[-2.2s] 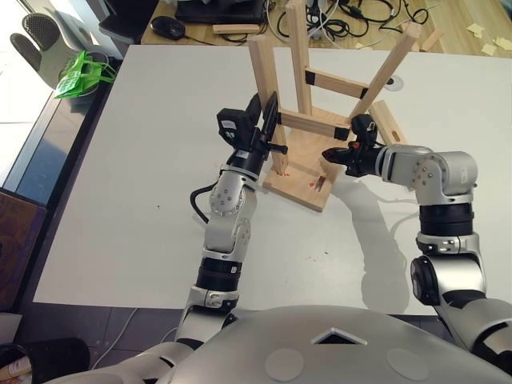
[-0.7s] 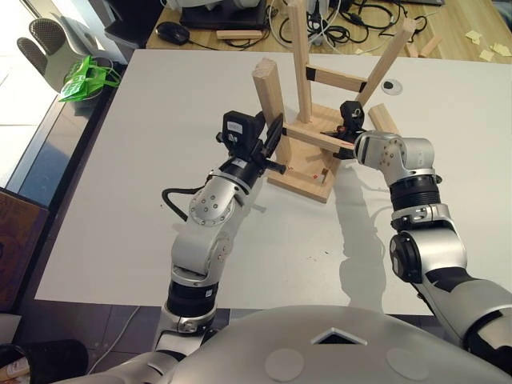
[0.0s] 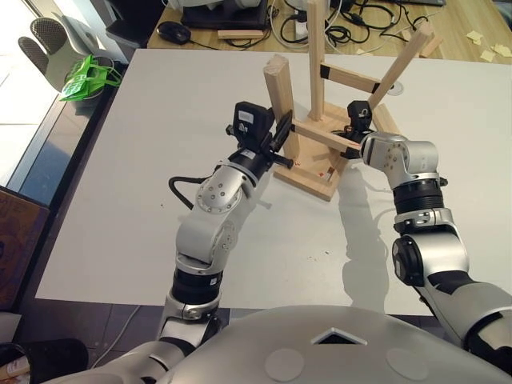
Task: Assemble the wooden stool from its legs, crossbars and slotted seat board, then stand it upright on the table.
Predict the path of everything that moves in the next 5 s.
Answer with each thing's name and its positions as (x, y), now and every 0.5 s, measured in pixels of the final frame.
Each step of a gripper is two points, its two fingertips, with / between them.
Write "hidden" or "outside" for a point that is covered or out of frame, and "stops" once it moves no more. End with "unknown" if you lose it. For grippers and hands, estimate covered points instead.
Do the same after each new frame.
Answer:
wooden leg with attached crossbar: (298, 118) (293, 118) (291, 119) (289, 119) (286, 119) (286, 119) (305, 125) (323, 131) (330, 134) stops
left gripper: (272, 107)/(291, 110) (268, 111)/(288, 112) (234, 74)/(277, 75) (200, 37)/(267, 37) (166, 0)/(256, 0) (191, 118)/(248, 114) (193, 121)/(251, 117) (195, 124)/(254, 119) (175, 111)/(235, 98) (151, 95)/(210, 73) (138, 90)/(194, 62)
right gripper: (330, 133)/(334, 130) (333, 133)/(336, 130) (335, 133)/(339, 126) (338, 132)/(343, 121) (340, 132)/(346, 116) (440, 99)/(472, 66) (433, 120)/(454, 98) (427, 141)/(436, 131) (409, 154)/(416, 151) (398, 168)/(406, 169) (407, 167)/(413, 164)

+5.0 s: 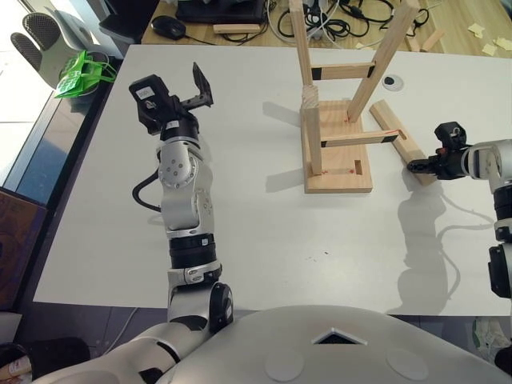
slotted wooden leg marked 4: (402, 142) (402, 135) (451, 72) hidden hidden hidden (371, 2) (364, 4) hidden hidden hidden
left gripper: (138, 90)/(194, 62) (104, 59)/(164, 24) outside outside outside (340, 0)/(364, 0) (338, 0)/(362, 0) (334, 0)/(358, 0) outside outside outside
right gripper: (407, 167)/(413, 164) (402, 160)/(408, 158) (436, 110)/(453, 106) (478, 21)/(493, 14) (386, 3)/(409, 2) (346, 0)/(386, 0) (337, 0)/(384, 0) (333, 4)/(384, 0) (354, 4)/(408, 0) (358, 0)/(408, 0) (378, 0)/(424, 0)

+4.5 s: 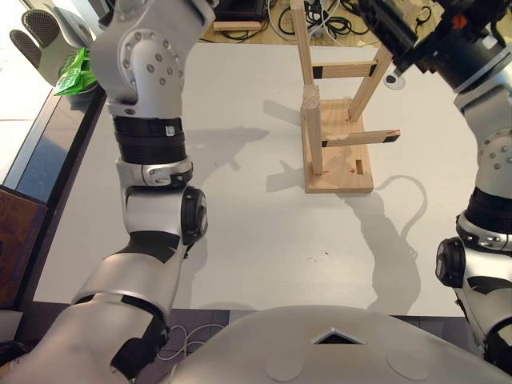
slotted wooden leg marked 4: hidden hidden hidden (330, 11) hidden hidden hidden hidden hidden (476, 19) (456, 69)
left gripper: outside outside outside (312, 28)/(327, 50) outside outside outside outside outside (133, 54)/(200, 51) (189, 91)/(250, 95)
right gripper: (358, 0)/(408, 0) (378, 0)/(424, 0) (397, 0)/(440, 0) (416, 0)/(456, 0) outside outside outside outside outside outside (486, 37)/(494, 44)

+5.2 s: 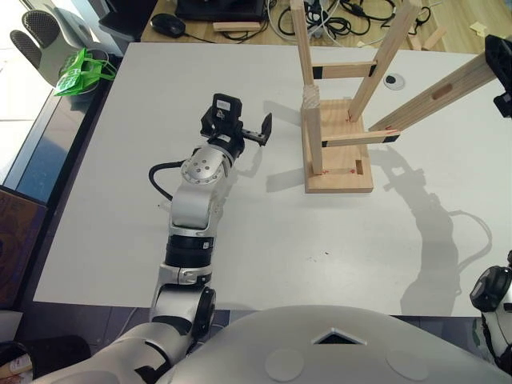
wooden leg with attached crossbar: (330, 134) (330, 134) (334, 134) (337, 134) (341, 134) (345, 134) (345, 134) (348, 134) (354, 134) (364, 134) (362, 134)
slotted wooden leg marked 4: (448, 90) (440, 102) (434, 108) (429, 113) (424, 117) (424, 116) (428, 117) (437, 117) (439, 116) (441, 114) (430, 112)
left gripper: (212, 106)/(270, 113) (236, 122)/(290, 136) (245, 136)/(299, 151) (255, 149)/(307, 167) (264, 159)/(315, 179) (272, 159)/(325, 179) (282, 156)/(335, 178) (278, 156)/(332, 176) (277, 155)/(331, 175) (276, 153)/(330, 172) (277, 151)/(331, 171)
right gripper: (486, 37)/(494, 44) (474, 53)/(482, 60) (464, 60)/(472, 67) (453, 67)/(462, 73) (444, 73)/(454, 78) (443, 72)/(454, 78) (449, 74)/(459, 80) (459, 76)/(468, 82) (456, 77)/(465, 82) (450, 78)/(460, 82) (436, 76)/(446, 76)

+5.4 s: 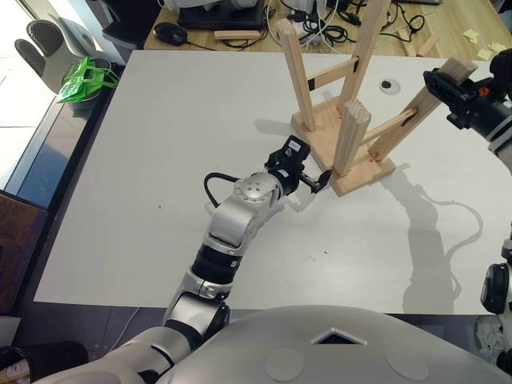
wooden stool seat with two joined legs: (336, 109) (334, 105) (332, 102) (326, 97) (320, 92) (319, 93) (317, 90) (323, 92) (330, 88) (330, 88) (336, 91)
wooden leg with attached crossbar: (360, 135) (358, 131) (355, 127) (355, 121) (356, 116) (352, 117) (351, 113) (359, 114) (379, 110) (381, 110) (397, 109)
slotted wooden leg marked 4: (422, 110) (418, 106) (416, 101) (413, 92) (407, 83) (402, 85) (401, 81) (405, 82) (420, 69) (422, 70) (422, 65)
left gripper: (278, 150)/(332, 170) (276, 145)/(331, 165) (275, 141)/(329, 162) (274, 139)/(329, 159) (274, 137)/(329, 157) (274, 136)/(329, 156) (274, 135)/(329, 155) (274, 136)/(329, 156) (277, 130)/(333, 148) (271, 119)/(328, 133) (256, 119)/(312, 129)
right gripper: (424, 74)/(434, 71) (408, 88)/(418, 85) (404, 73)/(421, 73) (404, 58)/(422, 58) (398, 61)/(410, 60) (385, 75)/(396, 73) (392, 52)/(405, 52) (398, 64)/(416, 64) (434, 8)/(472, 11) (348, 30)/(382, 9) (289, 70)/(329, 28)

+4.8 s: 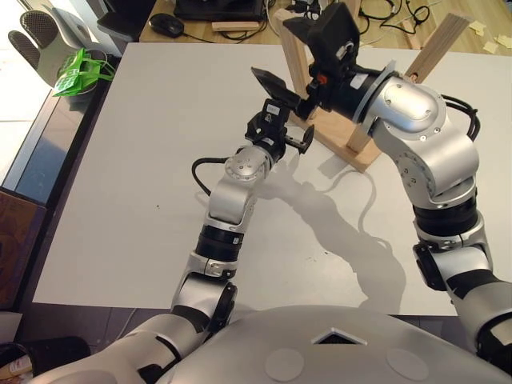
wooden stool seat with two joined legs: (330, 88) (345, 96) (351, 99) (354, 99) (358, 100) (349, 111) (342, 111) (337, 107) (331, 104) (332, 97) (332, 90)
wooden leg with attached crossbar: (381, 110) (421, 106) (438, 104) (440, 103) (444, 104) (440, 122) (436, 117) (432, 106) (428, 94) (427, 80) (426, 65)
slotted wooden leg marked 4: (422, 70) (423, 58) (424, 53) (427, 52) (428, 52) (426, 68) (421, 67) (414, 61) (408, 54) (402, 62) (397, 70)
left gripper: (256, 114)/(313, 124) (255, 125)/(311, 136) (265, 132)/(308, 143) (293, 134)/(309, 141) (308, 142)/(314, 146) (302, 155)/(306, 158) (296, 157)/(300, 160) (291, 156)/(294, 159) (286, 155)/(289, 158) (284, 147)/(287, 150) (282, 138)/(285, 142)
right gripper: (251, 68)/(283, 22) (345, 74)/(398, 38) (412, 128)/(460, 103) (438, 171)/(468, 155) (423, 159)/(431, 153) (413, 173)/(416, 168) (410, 175)/(413, 170) (409, 173)/(412, 168) (408, 171)/(410, 166) (408, 166)/(410, 162) (407, 162)/(410, 157)

